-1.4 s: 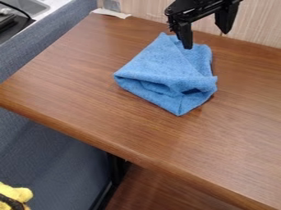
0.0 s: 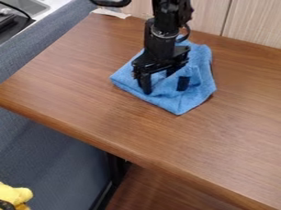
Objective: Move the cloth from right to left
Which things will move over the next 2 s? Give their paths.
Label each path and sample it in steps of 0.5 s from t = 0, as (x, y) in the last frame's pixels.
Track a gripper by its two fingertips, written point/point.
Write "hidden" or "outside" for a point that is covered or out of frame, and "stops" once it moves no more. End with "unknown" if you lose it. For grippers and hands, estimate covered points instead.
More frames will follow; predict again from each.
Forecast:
blue cloth: (169, 75) (145, 67) (124, 62) (111, 61) (110, 62)
black robot gripper: (148, 93)/(170, 80) (126, 85)/(146, 71) (102, 81)/(120, 65) (78, 82)/(99, 65) (76, 78)/(96, 62)

